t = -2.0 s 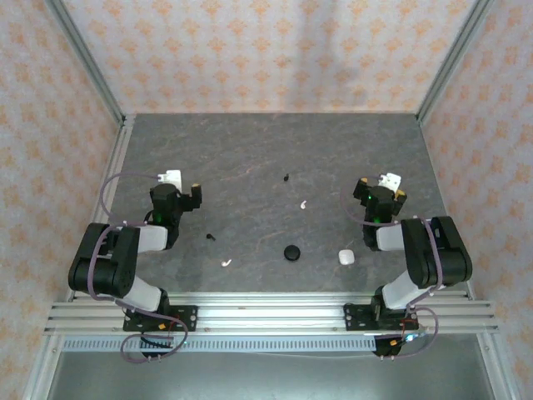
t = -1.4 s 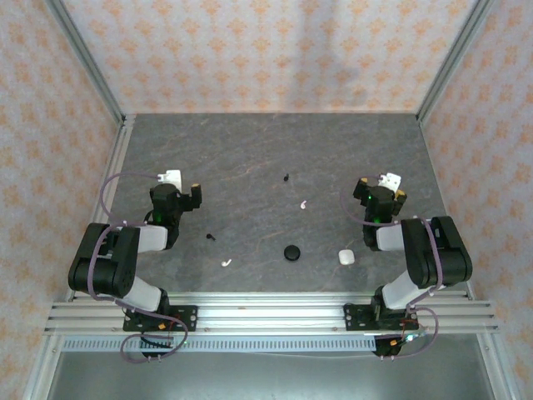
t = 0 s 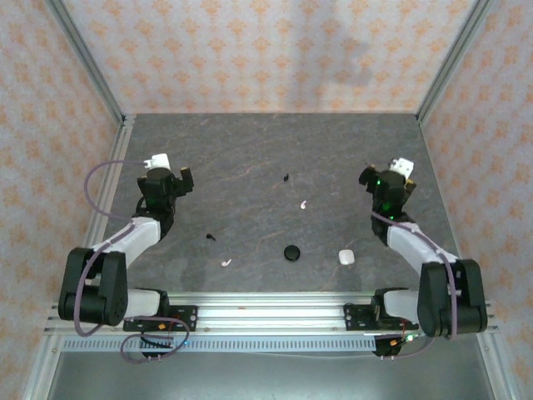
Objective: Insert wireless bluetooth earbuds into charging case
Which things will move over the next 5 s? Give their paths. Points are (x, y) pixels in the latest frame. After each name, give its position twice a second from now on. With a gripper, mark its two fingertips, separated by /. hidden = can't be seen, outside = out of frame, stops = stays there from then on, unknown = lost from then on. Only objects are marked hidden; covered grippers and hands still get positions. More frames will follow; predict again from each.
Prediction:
white charging case: (346, 257) (346, 257) (346, 257) (343, 255) (341, 255) (340, 255) (326, 230) (306, 197) (302, 190) (300, 189) (297, 186)
robot's left gripper: (152, 174)/(182, 169) (200, 178)/(231, 182) (226, 193)/(254, 201) (224, 190)/(253, 199) (222, 193)/(250, 202) (223, 197)/(251, 206) (233, 200)/(259, 211) (276, 201)/(297, 217) (295, 191)/(311, 201) (297, 186)/(308, 192) (300, 184)/(305, 188)
robot's right gripper: (372, 168)/(402, 175) (344, 216)/(374, 223) (337, 254)/(362, 255) (332, 258)/(351, 259) (331, 257)/(345, 259) (330, 256)/(345, 259) (319, 234)/(330, 237) (300, 187)/(308, 193) (294, 187)/(302, 193) (293, 185)/(301, 191) (290, 183)/(298, 189)

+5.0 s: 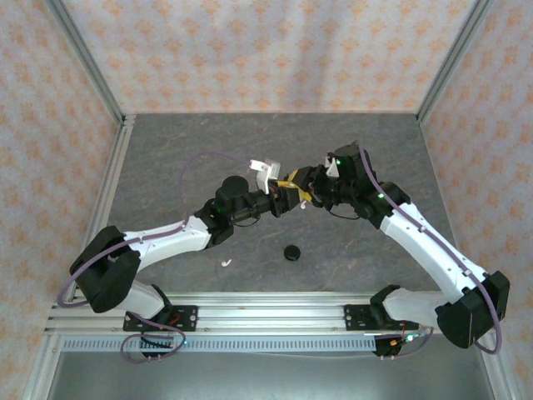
white charging case: (297, 186) (291, 176) (280, 165) (277, 163) (277, 163) (276, 164) (273, 165) (275, 172) (274, 182) (272, 186) (269, 189)
robot's left gripper: (300, 184)/(306, 188) (296, 182)/(297, 182) (283, 170)/(284, 170) (278, 170)/(278, 170) (279, 169)/(280, 170) (283, 170)/(283, 170) (278, 172)/(282, 174) (257, 174)/(267, 181) (265, 181)/(272, 188) (271, 184)/(275, 189) (270, 187)/(270, 187)
robot's right gripper: (290, 183)/(298, 189) (292, 176)/(304, 186) (289, 155)/(296, 159) (281, 156)/(284, 155) (280, 162)/(283, 159) (278, 165)/(280, 163) (278, 166)/(279, 165) (278, 171)/(280, 169) (277, 181)/(279, 179) stops

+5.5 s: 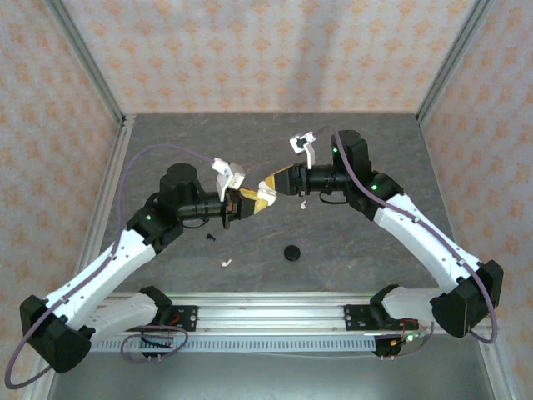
white charging case: (266, 193) (251, 189) (224, 183) (209, 180) (207, 181) (207, 181) (206, 183) (206, 183) (208, 185) (209, 188) (206, 193)
white earbud: (227, 263) (227, 263) (227, 263) hidden hidden hidden hidden hidden (266, 230) stops
robot's left gripper: (264, 200)/(264, 200) (255, 198)/(256, 199) (220, 191)/(221, 191) (208, 187)/(209, 188) (207, 187)/(207, 188) (207, 188)/(207, 188) (206, 190)/(206, 190) (206, 191)/(207, 191) (209, 192)/(209, 192) (210, 194)/(211, 194) (206, 202)/(206, 202)
robot's right gripper: (267, 183)/(271, 178) (267, 181)/(275, 176) (267, 219)/(278, 214) (219, 263)/(223, 257) (220, 266)/(225, 258) (223, 267)/(227, 257) (223, 263)/(226, 257) (239, 243)/(241, 240) (260, 226)/(267, 224) (266, 217)/(276, 214) (258, 229)/(267, 223)

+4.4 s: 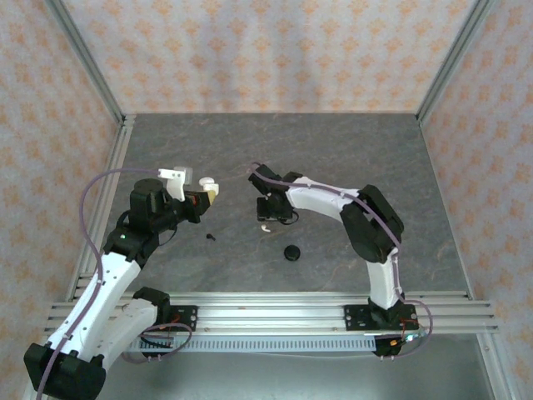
white charging case: (209, 187) (206, 192) (205, 195) (206, 196) (208, 195) (215, 190) (227, 188) (235, 186) (235, 183) stops
white earbud: (266, 229) (265, 230) (264, 230) (265, 230) (266, 230) hidden (258, 182) (247, 181) (239, 179) (236, 178) (234, 177)
robot's left gripper: (210, 194)/(210, 194) (207, 200)/(208, 200) (205, 203)/(205, 203) (206, 204)/(206, 204) (207, 203)/(208, 203) (213, 199)/(213, 200) (227, 195)/(228, 195) (236, 194)/(236, 195) (235, 191)/(235, 191) (233, 191)/(233, 192) (231, 189)/(231, 190)
robot's right gripper: (263, 219)/(273, 217) (256, 227)/(265, 221) (261, 231)/(269, 225) (260, 230)/(266, 226) (262, 228)/(264, 227) (267, 214)/(268, 213) (264, 184)/(265, 184) (248, 175)/(250, 176) (240, 176)/(242, 176) (235, 171)/(236, 171) (236, 173)/(237, 173)

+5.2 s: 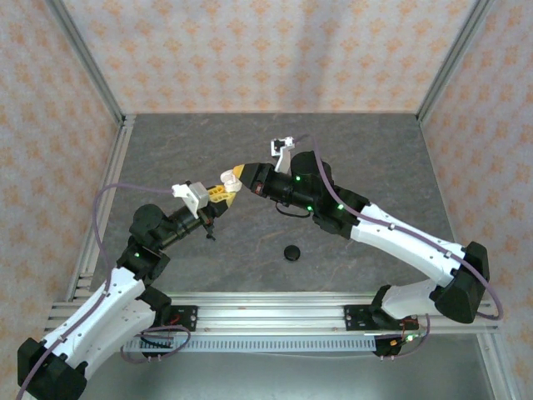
robot's right gripper: (236, 173)/(237, 173) (235, 174)/(236, 174) (237, 178)/(239, 178) (237, 176)/(243, 177) (242, 174)/(251, 174) (231, 188)/(240, 185) (234, 185)/(244, 183) (230, 182)/(240, 179) (231, 183)/(240, 180) (231, 183)/(239, 180) (237, 185)/(240, 184)

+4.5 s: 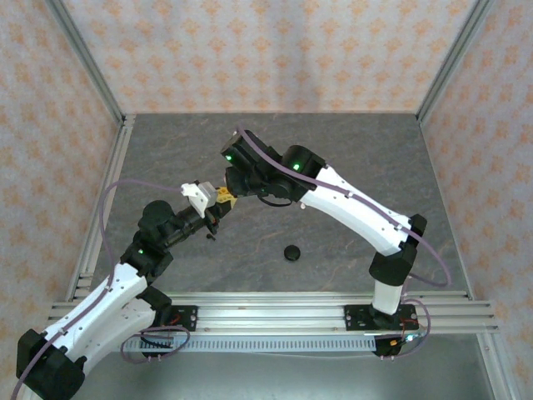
robot's left gripper: (234, 191)/(235, 191) (239, 195)/(239, 195) (246, 195)/(246, 196) (248, 197)/(248, 197) (249, 196)/(249, 196) (248, 195)/(249, 196) (245, 200)/(245, 201) (244, 202)/(244, 203) stops
robot's right gripper: (231, 183)/(239, 180) (237, 185)/(240, 184) (243, 186)/(245, 184) (238, 192)/(244, 185) (245, 184)/(256, 174) (272, 167)/(286, 163) (297, 180)/(309, 180) (299, 191)/(303, 191) (300, 194)/(303, 194) (306, 206)/(308, 206) (310, 220)/(312, 221)

